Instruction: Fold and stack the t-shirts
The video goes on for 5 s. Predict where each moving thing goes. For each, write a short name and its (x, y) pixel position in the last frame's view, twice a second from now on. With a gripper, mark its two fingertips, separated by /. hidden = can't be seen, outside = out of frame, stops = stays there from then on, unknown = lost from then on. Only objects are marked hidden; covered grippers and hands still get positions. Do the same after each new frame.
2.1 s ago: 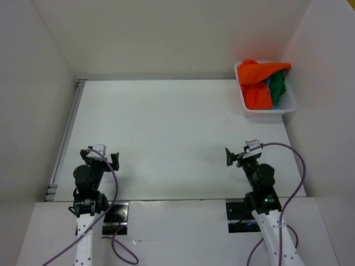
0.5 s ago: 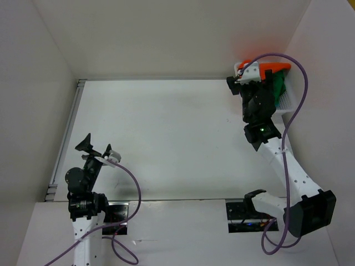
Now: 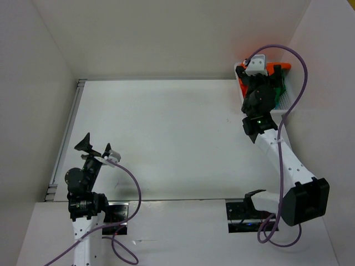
orange t-shirt: (258, 83) (258, 83) (258, 83) (258, 83) (258, 83) (258, 83) (257, 83) (256, 75) (217, 94) (161, 133) (151, 143)
robot's left gripper: (90, 132)/(108, 142) (86, 119)/(106, 130) (97, 91)/(114, 102) (117, 96)/(130, 106) (114, 92)/(128, 101) (113, 93)/(127, 101) (109, 98)/(123, 105) (106, 96)/(121, 103) (90, 86)/(107, 93) (84, 98)/(103, 103) (81, 110)/(100, 114)
robot's right gripper: (256, 66)/(280, 65) (292, 79)/(319, 84) (263, 46)/(291, 46) (247, 54)/(263, 59) (252, 66)/(264, 73) (252, 69)/(262, 76) (255, 77)/(255, 77) (257, 47)/(257, 47) (231, 3)/(231, 3) (162, 70)/(176, 66) (152, 151)/(166, 139)

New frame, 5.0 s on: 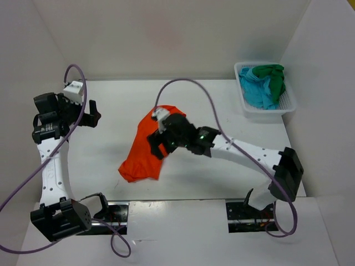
orange t-shirt: (151, 143) (151, 143) (151, 143) (167, 122) (183, 106) (186, 112) (188, 113) (188, 118) (186, 127) (186, 125) (188, 115)
robot's left gripper: (81, 110)/(100, 114) (83, 121)/(102, 124) (85, 126)/(103, 128) (84, 113)/(102, 117) (141, 115)/(150, 129) (153, 107)/(163, 120) (164, 129)/(164, 129) (180, 130)/(180, 145) (136, 106)/(146, 113) (134, 124)/(145, 129) (135, 118)/(146, 125)
robot's right gripper: (152, 151)/(166, 139) (153, 176)/(160, 168) (151, 168)/(151, 168) (181, 64)/(181, 64) (200, 85)/(200, 85) (209, 95)/(209, 95) (212, 82)/(212, 82) (224, 52)/(241, 57) (179, 122)/(197, 121) (172, 161)/(187, 160) (178, 112)/(178, 112)

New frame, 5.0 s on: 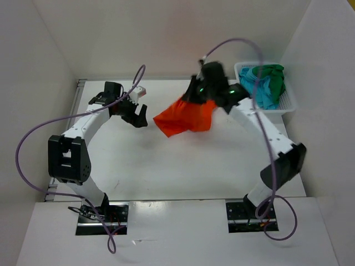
orange t-shirt: (188, 115) (205, 111) (209, 119) (208, 120) (207, 120) (207, 121) (206, 122) (205, 121) (192, 104) (170, 95) (169, 115)
robot's left gripper: (136, 117)/(147, 125) (161, 123)/(170, 134) (171, 134)/(177, 149) (167, 127)/(174, 140) (168, 129)/(174, 139) (159, 129)/(165, 141) (165, 131)/(168, 139) (166, 134)/(166, 134) (125, 50)/(125, 50) (125, 121)/(125, 121) (116, 145)/(116, 145)
robot's right gripper: (182, 100)/(182, 100) (208, 71)/(208, 71) (207, 76)/(207, 76) (211, 80)/(211, 80) (211, 81)/(211, 81) (211, 84)/(211, 84) (211, 85)/(211, 85) (211, 85)/(211, 85) (226, 40)/(226, 40) (215, 121)/(215, 121) (207, 149)/(207, 149)

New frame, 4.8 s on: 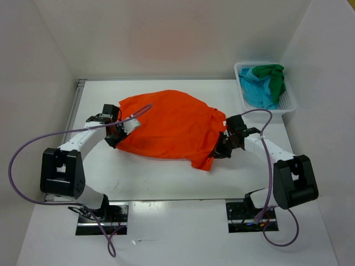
orange t-shirt: (170, 126) (167, 92) (173, 64) (169, 108) (167, 134) (167, 132) (167, 132) (167, 132) (163, 137) stops
robot's left gripper: (117, 145)/(117, 145) (106, 71)/(106, 71) (109, 89)/(109, 89) (108, 141)/(108, 141) (109, 142)/(109, 142) (109, 134)/(111, 136) (93, 133)/(108, 142) (105, 146)/(118, 151) (109, 153)/(109, 153) (94, 130)/(108, 139) (172, 140)/(172, 154)
robot's right gripper: (209, 156)/(209, 156) (208, 68)/(208, 68) (206, 67)/(206, 67) (203, 149)/(203, 149) (201, 138)/(201, 138) (203, 133)/(210, 138) (215, 131)/(226, 139) (217, 146)/(226, 156) (221, 152)/(223, 155) (222, 145)/(230, 154) (219, 152)/(226, 160)

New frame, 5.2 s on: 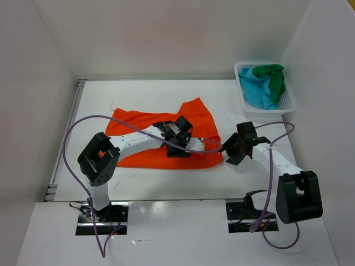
robot's left gripper: (177, 143)/(176, 155) (184, 152)/(183, 161) (184, 155)/(184, 155) (183, 133)/(183, 135) (173, 128)/(179, 138) (181, 137)/(184, 150) (182, 141)/(184, 147) (181, 142)/(181, 142) (175, 137)/(175, 137) (169, 128)/(175, 136) (154, 118)/(163, 126)
robot's right gripper: (219, 152)/(226, 160) (218, 153)/(226, 162) (217, 155)/(223, 162) (217, 157)/(224, 163) (210, 133)/(218, 137) (199, 148)/(206, 152) (198, 151)/(201, 152) (200, 146)/(200, 146) (199, 135)/(202, 138) (204, 124)/(208, 127) (211, 141)/(219, 147)

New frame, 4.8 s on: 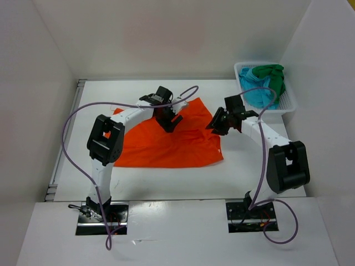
orange t-shirt: (162, 139) (162, 139) (163, 141) (163, 141) (163, 141) (163, 141) (160, 141) (158, 145) (156, 148) stops
robot's left gripper: (165, 122)/(172, 131) (116, 126)/(130, 132) (94, 154)/(110, 158) (93, 111)/(108, 114) (112, 110)/(125, 112) (118, 112)/(126, 113) (119, 114)/(119, 114) (110, 128)/(110, 128) (107, 129)/(107, 129) (108, 113)/(108, 113) (106, 135)/(107, 136)
robot's right gripper: (207, 128)/(212, 131) (212, 156)/(219, 162) (219, 164)/(224, 170) (208, 103)/(219, 110) (197, 95)/(208, 99) (194, 104)/(203, 106) (199, 110)/(199, 110) (205, 133)/(205, 133) (200, 138)/(200, 138) (198, 115)/(198, 115) (201, 143)/(201, 143)

